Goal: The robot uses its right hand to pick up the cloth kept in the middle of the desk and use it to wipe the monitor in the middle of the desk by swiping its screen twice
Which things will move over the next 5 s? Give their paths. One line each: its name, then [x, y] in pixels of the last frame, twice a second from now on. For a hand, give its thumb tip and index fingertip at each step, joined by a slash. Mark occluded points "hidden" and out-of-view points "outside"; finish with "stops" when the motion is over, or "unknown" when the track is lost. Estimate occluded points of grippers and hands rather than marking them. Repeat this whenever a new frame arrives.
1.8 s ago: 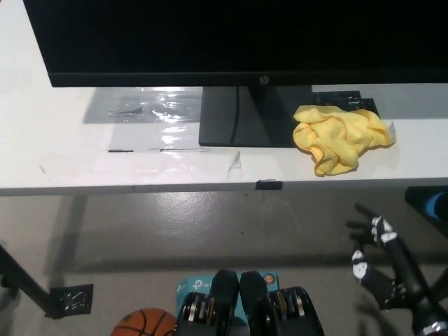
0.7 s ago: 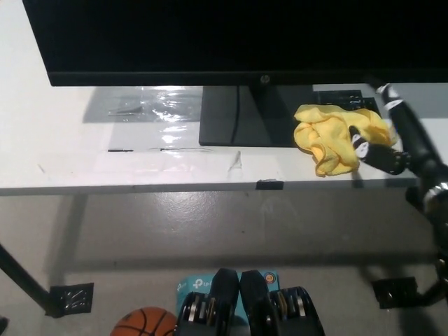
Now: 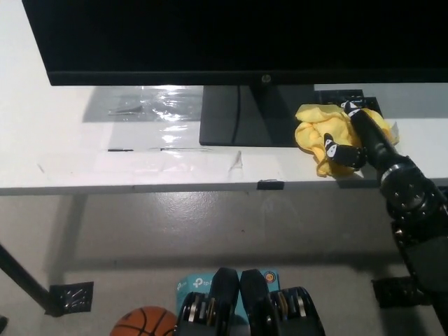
yellow cloth: [342, 136] [344, 138] [347, 144] [343, 151] [385, 124] [446, 76] [431, 29] [402, 19] [351, 19] [291, 21] [249, 22]
black computer monitor: [249, 53] [249, 53] [249, 53] [249, 53] [249, 53] [249, 53] [249, 53] [238, 52] [237, 52] [239, 51] [244, 50]
right robot hand: [327, 135]/[341, 105] [328, 155]/[334, 117] [333, 157]/[337, 125] [328, 155]/[331, 127] [377, 122]/[378, 91] [447, 67]/[447, 35] [442, 0]/[447, 0] [381, 0]/[399, 0] [323, 0]/[341, 0] [256, 0]/[274, 0] [210, 0]/[227, 0]

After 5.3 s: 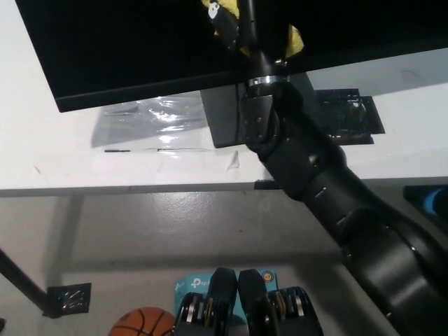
yellow cloth: [253, 20] [323, 24] [368, 43] [352, 39] [269, 26] [214, 20] [265, 48] [337, 98] [379, 132] [376, 130] [365, 148]
right robot hand: [213, 0]/[229, 0] [287, 6]/[304, 0] [339, 31]/[360, 0] [321, 27]/[341, 0] [230, 13]/[248, 0] [171, 14]/[184, 1] [239, 58]/[251, 5] [311, 107]/[324, 62] [354, 130]/[362, 94] [344, 134]/[344, 83] [314, 175]/[318, 106]

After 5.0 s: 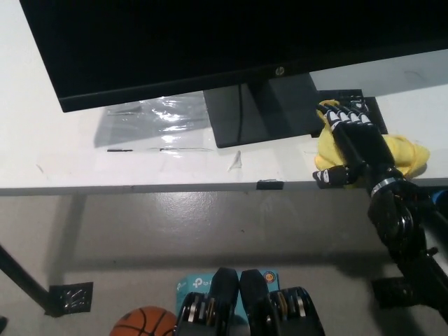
right robot hand: [314, 175]/[318, 106] [325, 167]/[324, 101] [329, 161]/[331, 103] [372, 216]/[370, 188] [355, 276]/[356, 259] [338, 266]/[332, 246] [339, 256]/[333, 239] [336, 257]/[330, 239] [334, 259]/[329, 239] [350, 252]/[349, 227] [352, 249]/[351, 226]

